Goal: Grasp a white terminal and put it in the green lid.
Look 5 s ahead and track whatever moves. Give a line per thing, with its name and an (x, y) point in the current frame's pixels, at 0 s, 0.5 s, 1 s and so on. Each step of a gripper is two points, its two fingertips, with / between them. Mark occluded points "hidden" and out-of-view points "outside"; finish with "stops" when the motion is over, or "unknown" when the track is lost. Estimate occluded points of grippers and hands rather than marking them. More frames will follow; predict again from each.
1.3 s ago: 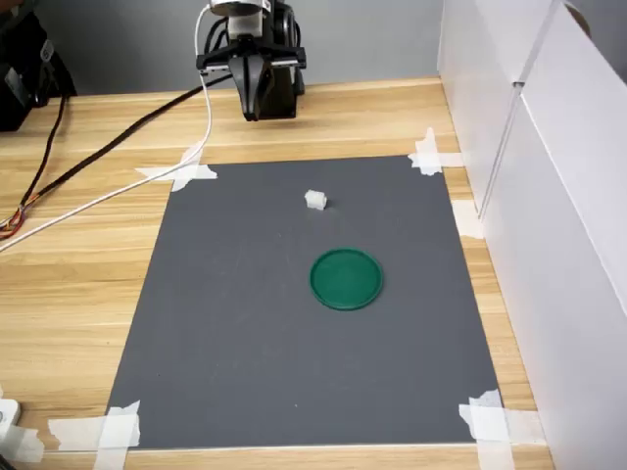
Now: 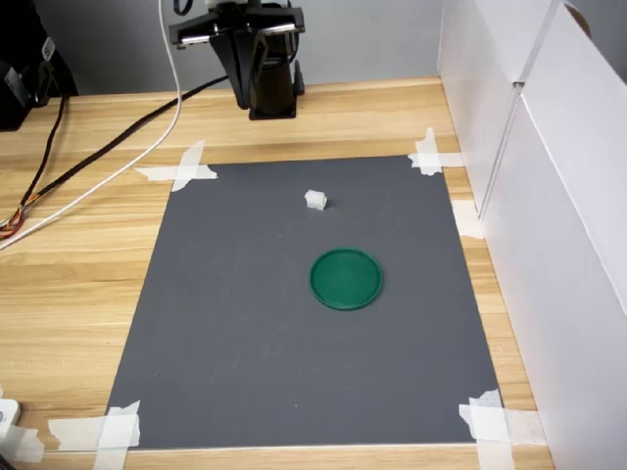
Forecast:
gripper: (260, 107)/(260, 107) (344, 103)/(344, 103) (374, 102)/(371, 105) (377, 113)/(361, 139) (353, 155)/(340, 187) (352, 175)/(343, 208) (353, 184)/(344, 216) (352, 162)/(341, 191) (320, 147)/(304, 176) (316, 159)/(303, 187) (319, 179)/(306, 209)

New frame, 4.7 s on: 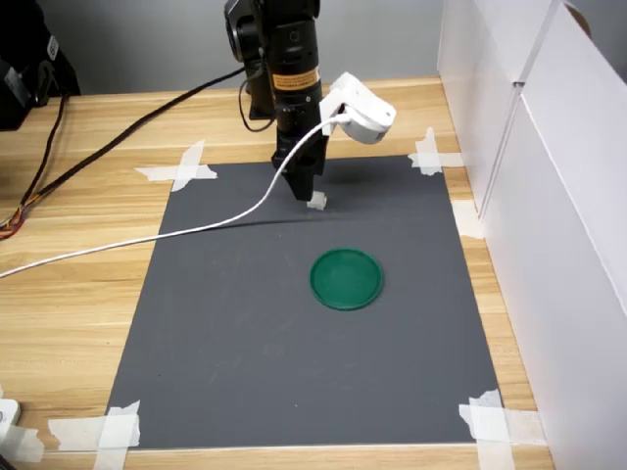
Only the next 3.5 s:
white terminal: (315, 200) (315, 200) (326, 185) (345, 166) (345, 232) (344, 263) stops
gripper: (317, 167)/(304, 195) (320, 185)/(308, 214) (319, 194)/(316, 200) (343, 161)/(338, 167) (343, 242)/(338, 248) (344, 260)/(338, 269) (363, 224)/(336, 256) (339, 11)/(339, 11)

